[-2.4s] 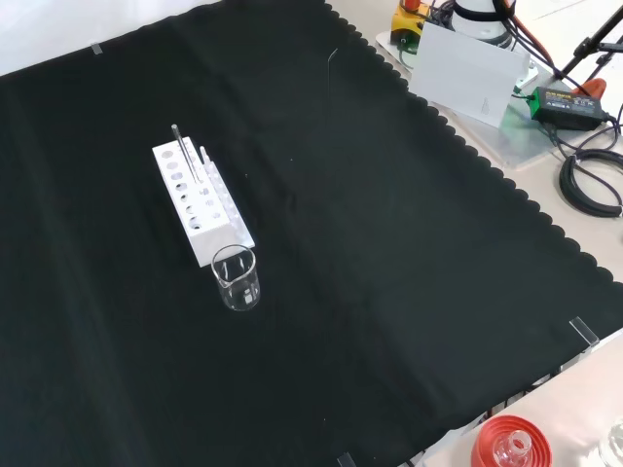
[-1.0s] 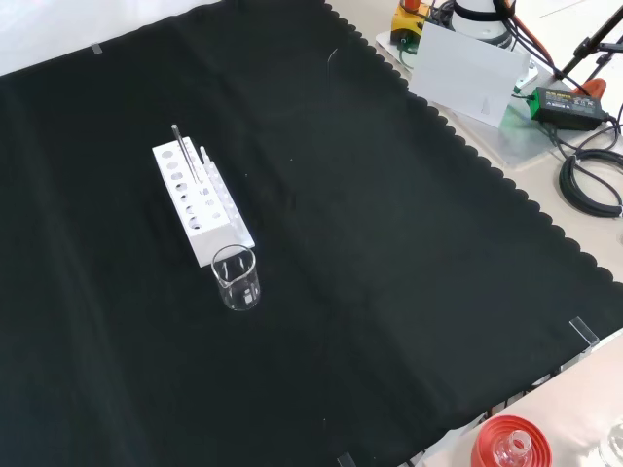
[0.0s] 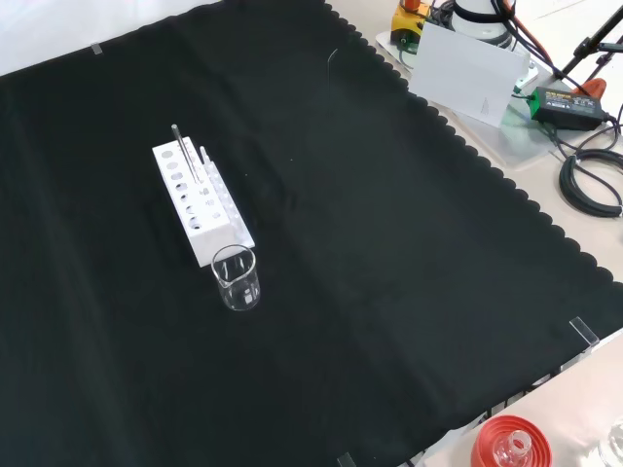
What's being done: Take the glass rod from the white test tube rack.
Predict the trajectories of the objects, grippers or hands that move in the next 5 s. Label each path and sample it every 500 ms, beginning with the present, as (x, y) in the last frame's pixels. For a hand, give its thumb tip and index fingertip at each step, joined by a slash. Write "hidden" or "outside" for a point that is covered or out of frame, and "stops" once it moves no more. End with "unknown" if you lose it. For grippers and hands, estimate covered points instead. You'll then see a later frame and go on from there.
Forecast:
white robot hand: outside outside outside (213, 10)/(128, 6) (205, 21)/(123, 20) (194, 39)/(116, 44) (194, 54)/(119, 61) (196, 64)/(123, 74) (197, 81)/(127, 93) (199, 98)/(131, 113) (198, 110)/(133, 125)

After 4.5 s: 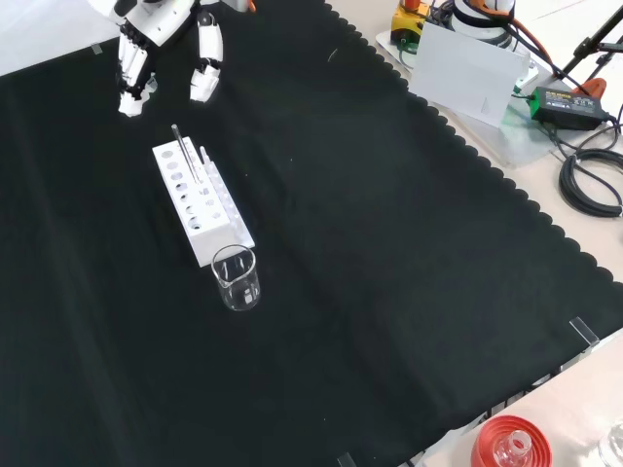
white robot hand: (199, 98)/(131, 113) (198, 110)/(133, 125) (198, 120)/(135, 136) (201, 132)/(146, 151) (200, 139)/(156, 154) (195, 142)/(161, 155) (191, 143)/(165, 156) (187, 144)/(167, 154) (182, 143)/(170, 152) (186, 140)/(175, 148) (193, 131)/(183, 138)

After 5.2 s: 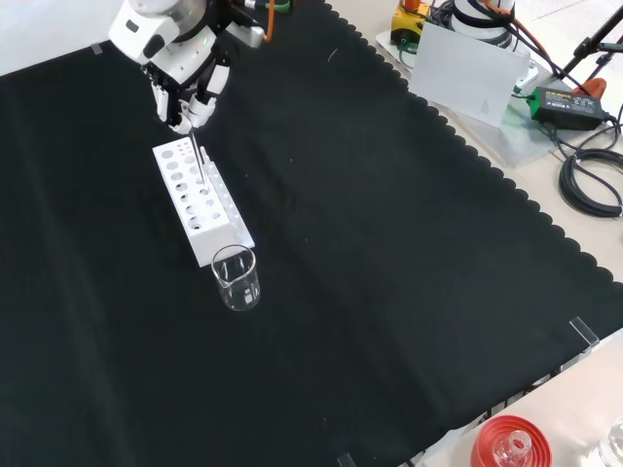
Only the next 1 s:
glass rod: (198, 157) (199, 138) (203, 122)
white robot hand: (196, 124)/(185, 131) (200, 98)/(188, 106) (205, 74)/(192, 81)

